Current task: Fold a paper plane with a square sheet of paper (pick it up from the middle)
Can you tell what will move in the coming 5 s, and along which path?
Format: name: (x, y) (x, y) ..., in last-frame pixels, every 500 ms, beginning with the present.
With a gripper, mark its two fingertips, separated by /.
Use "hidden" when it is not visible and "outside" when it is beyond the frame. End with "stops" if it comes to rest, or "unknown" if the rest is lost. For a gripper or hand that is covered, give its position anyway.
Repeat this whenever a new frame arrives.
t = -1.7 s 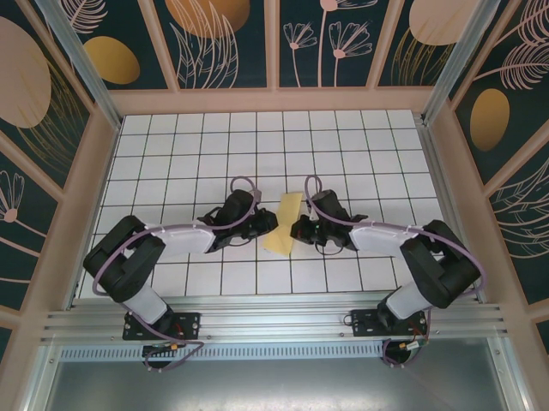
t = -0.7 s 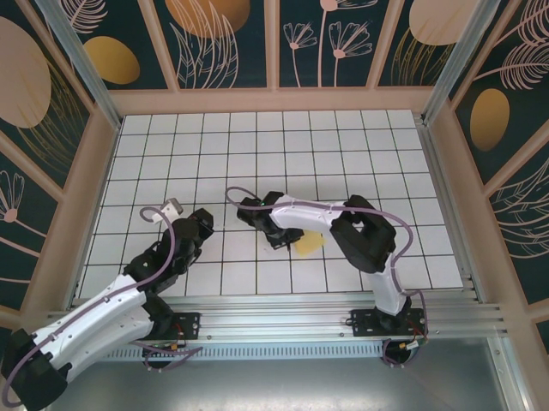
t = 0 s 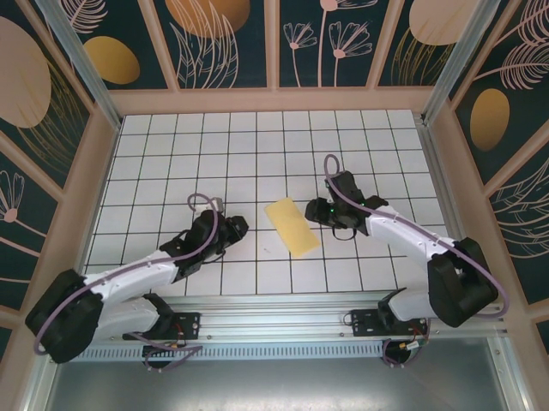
robot's left gripper: (240, 224)/(244, 222) (274, 228)/(280, 225) (274, 230)/(282, 226) (282, 224)/(288, 221) (271, 224)/(278, 221) (283, 228)/(285, 227) (283, 233)/(285, 233) (283, 233)/(285, 233) (284, 234)/(285, 233) (281, 224)/(289, 223) (292, 246)/(305, 253)
robot's right gripper: (309, 213)/(321, 216) (303, 220)/(312, 223) (304, 232)/(313, 235) (299, 244)/(308, 247) (307, 228)/(317, 232) (307, 229)/(317, 233) (305, 230)/(315, 234) (305, 238)/(312, 240) (304, 228)/(307, 230) (309, 238)/(309, 238) (309, 234)/(309, 235)

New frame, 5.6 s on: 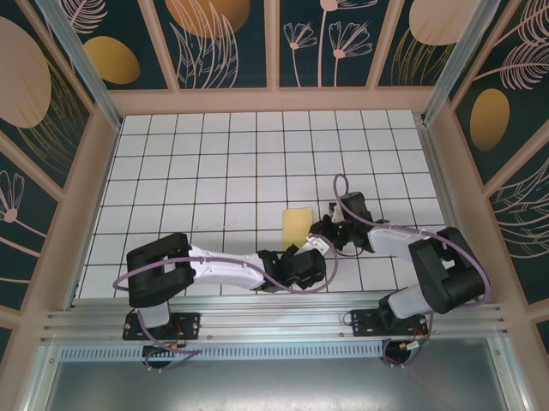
robot's left gripper: (301, 254)/(315, 267) (305, 255)/(307, 257) (307, 254)/(307, 254) (302, 257)/(302, 257) (302, 256)/(302, 256) (300, 249)/(300, 249) (294, 247)/(294, 247) (291, 243)/(291, 243) (289, 243)/(289, 243) stops
robot's right gripper: (308, 235)/(309, 235) (308, 235)/(309, 236) (308, 233)/(312, 235) (307, 218)/(309, 219) (300, 228)/(302, 228) stops

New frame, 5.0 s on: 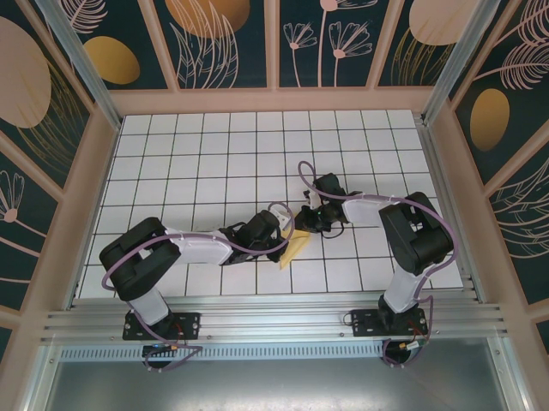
robot's right gripper: (296, 228)/(298, 228) (296, 228)/(298, 228) (295, 227)/(298, 228) (296, 222)/(300, 223) (300, 231)/(302, 232) (292, 241)/(294, 242) (294, 244)/(297, 245) (294, 243)/(297, 244) (297, 249)/(299, 250) (300, 238)/(303, 239) (303, 244)/(305, 245)

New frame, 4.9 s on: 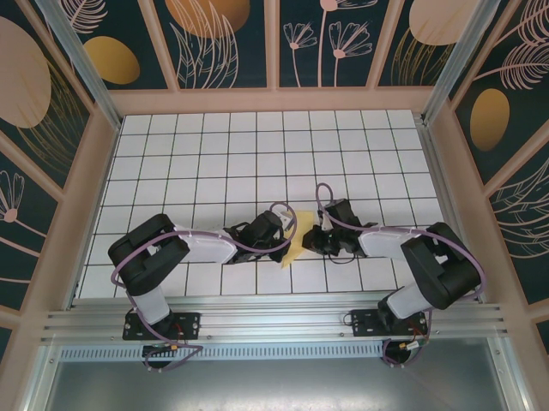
robot's right gripper: (303, 244)/(305, 245) (307, 237)/(309, 238) (309, 236)/(311, 237) (312, 236)/(314, 237) (296, 245)/(298, 246) (294, 250)/(296, 251) (293, 249)/(295, 251) (293, 254)/(295, 255) stops

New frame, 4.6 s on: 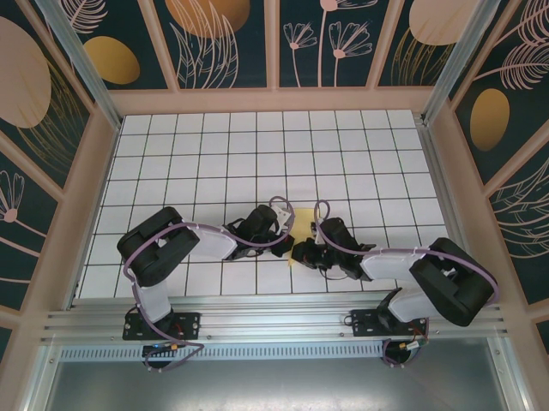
robot's left gripper: (292, 242)/(292, 242) (293, 242)/(293, 242) (293, 242)/(293, 242) (293, 242)/(293, 242) (293, 241)/(294, 242) (284, 229)/(292, 232) (287, 235)/(287, 236) (293, 245)/(293, 245) (293, 251)/(293, 251) stops
robot's right gripper: (291, 254)/(293, 256) (291, 257)/(293, 258) (288, 258)/(290, 259) (287, 261)/(289, 262) (288, 260)/(291, 261) (309, 239)/(311, 240) (297, 237)/(299, 238) (298, 239)/(299, 240) (297, 239)/(299, 240) (293, 239)/(295, 240) (303, 244)/(304, 245)

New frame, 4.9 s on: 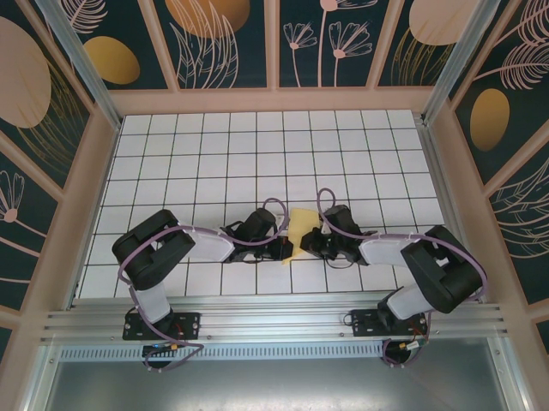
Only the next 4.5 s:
robot's left gripper: (292, 251)/(292, 251) (292, 251)/(292, 251) (292, 251)/(292, 251) (290, 251)/(290, 251) (289, 246)/(290, 247) (300, 252)/(301, 253) (298, 256)/(299, 256) (294, 256)/(294, 256) (289, 259)/(290, 259) (283, 263)/(284, 263)
robot's right gripper: (301, 245)/(303, 246) (317, 237)/(319, 238) (309, 239)/(311, 241) (300, 242)/(301, 243) stops

